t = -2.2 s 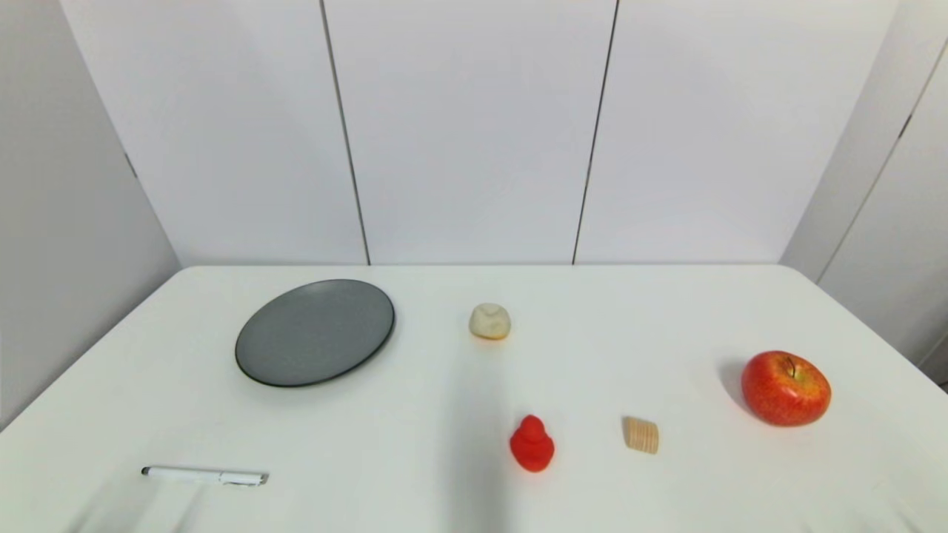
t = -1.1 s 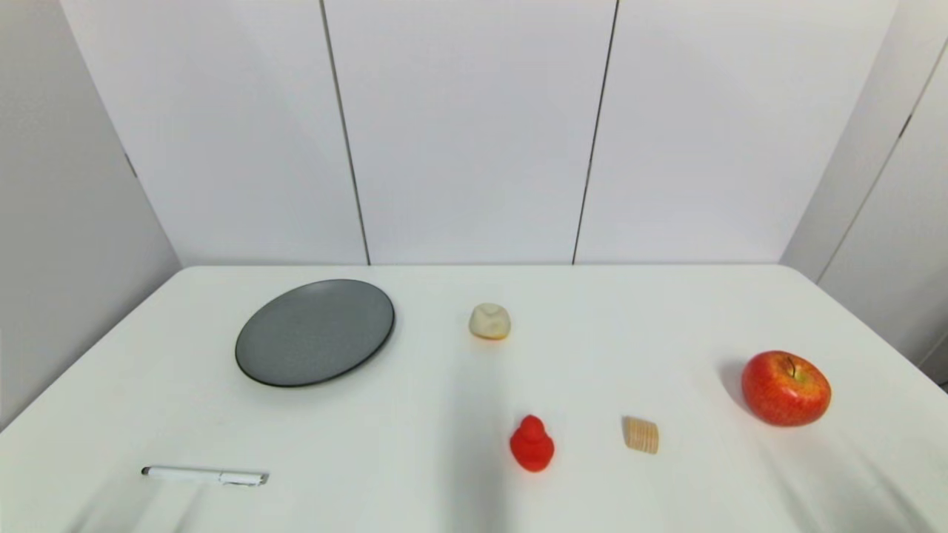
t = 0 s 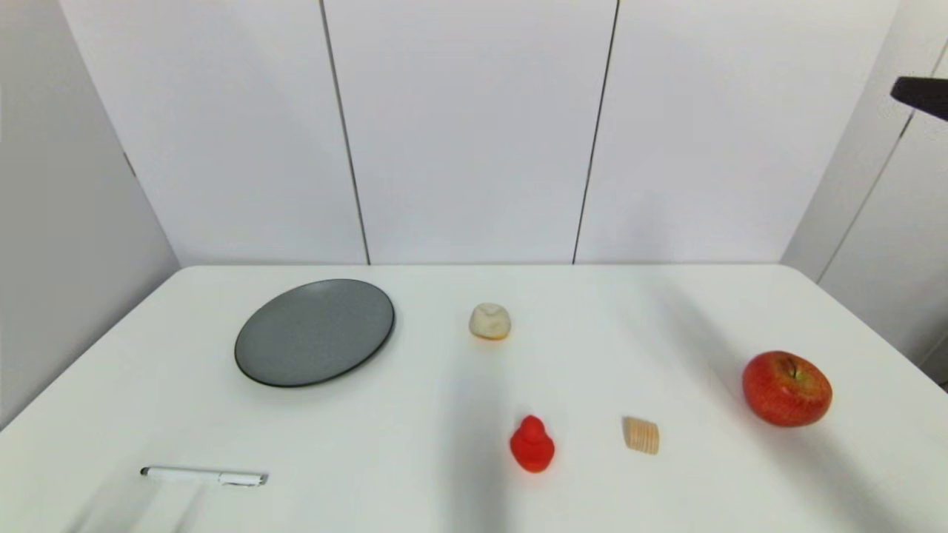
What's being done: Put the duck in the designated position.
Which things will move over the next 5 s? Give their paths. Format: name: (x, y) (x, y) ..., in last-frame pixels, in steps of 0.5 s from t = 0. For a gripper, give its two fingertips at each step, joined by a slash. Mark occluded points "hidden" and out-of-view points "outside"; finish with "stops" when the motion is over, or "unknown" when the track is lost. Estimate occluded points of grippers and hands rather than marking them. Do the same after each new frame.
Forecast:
robot's right gripper: (879, 104)/outside (750, 105)/(813, 76) (655, 187)/(716, 148) (586, 262)/(668, 228) (528, 309)/(610, 282) (516, 362)/(595, 332) (523, 418)/(606, 386) (506, 468)/(596, 440) (494, 475)/(584, 450) (490, 476)/(576, 452) (490, 467)/(573, 447)

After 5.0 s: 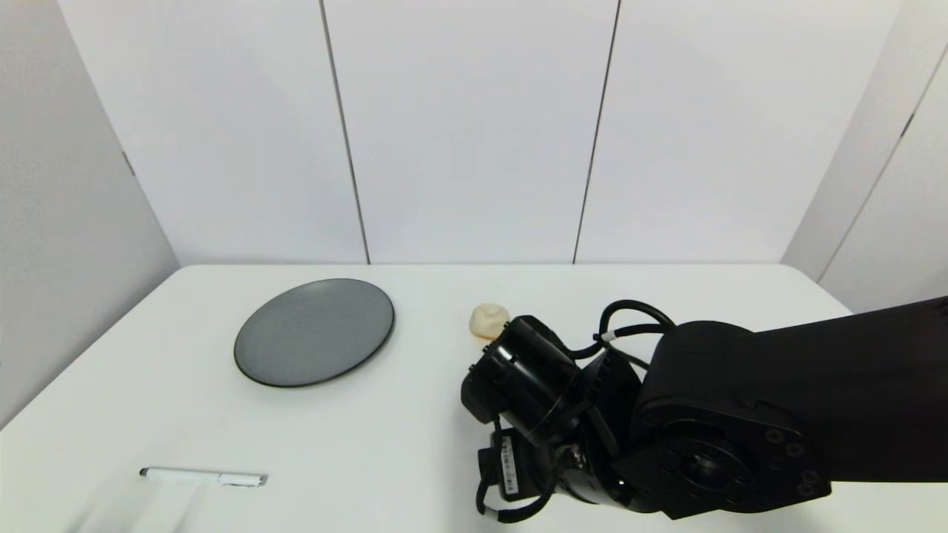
red rubber duck: hidden hidden hidden hidden hidden (670, 216) (722, 215) (774, 213) (819, 219) (816, 272) (818, 303)
robot's right gripper: (490, 467)/(573, 447) (495, 464)/(577, 445) (515, 460)/(558, 450) (524, 455)/(551, 448) (554, 346)/(578, 343) (662, 223)/(685, 223) (767, 168)/(788, 167) (807, 181)/(824, 179) (804, 235)/(818, 232) (801, 285)/(813, 282) (805, 314)/(815, 311)

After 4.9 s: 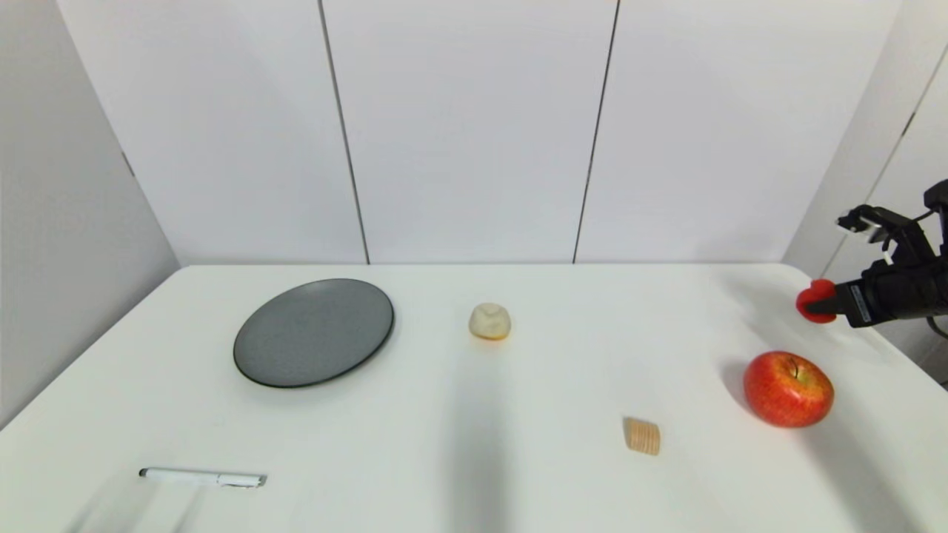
red rubber duck: (818, 301) (819, 321) (812, 338) (804, 341) (801, 339) stops
robot's right gripper: (804, 313)/(814, 310) (807, 332)/(815, 330) (801, 350)/(808, 347) (790, 354)/(801, 350) (776, 355)/(806, 344) (777, 321)/(813, 306) (791, 267)/(831, 247) (825, 194)/(862, 161) (882, 81)/(915, 48) (883, 48)/outside (913, 227)/outside

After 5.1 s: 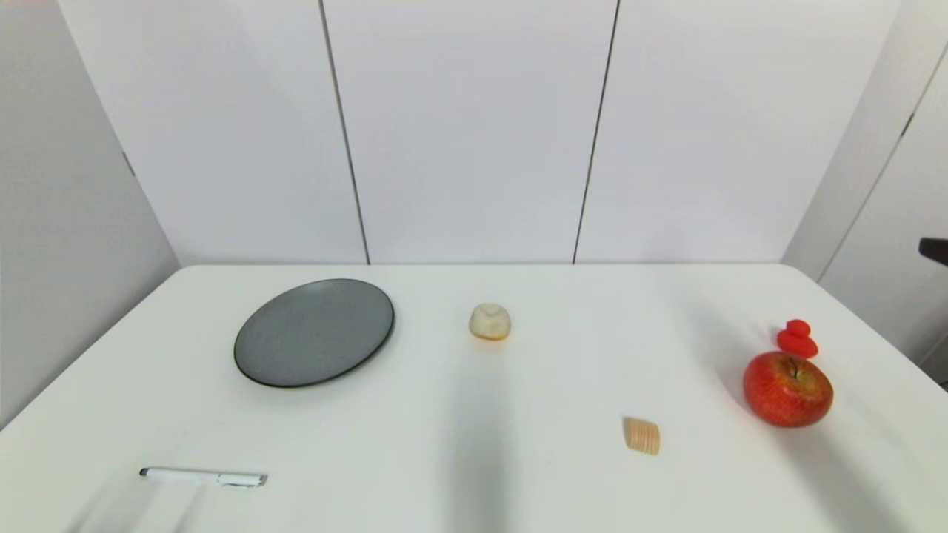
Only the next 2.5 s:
robot's right gripper: (918, 249)/outside (936, 426)/outside outside outside outside outside

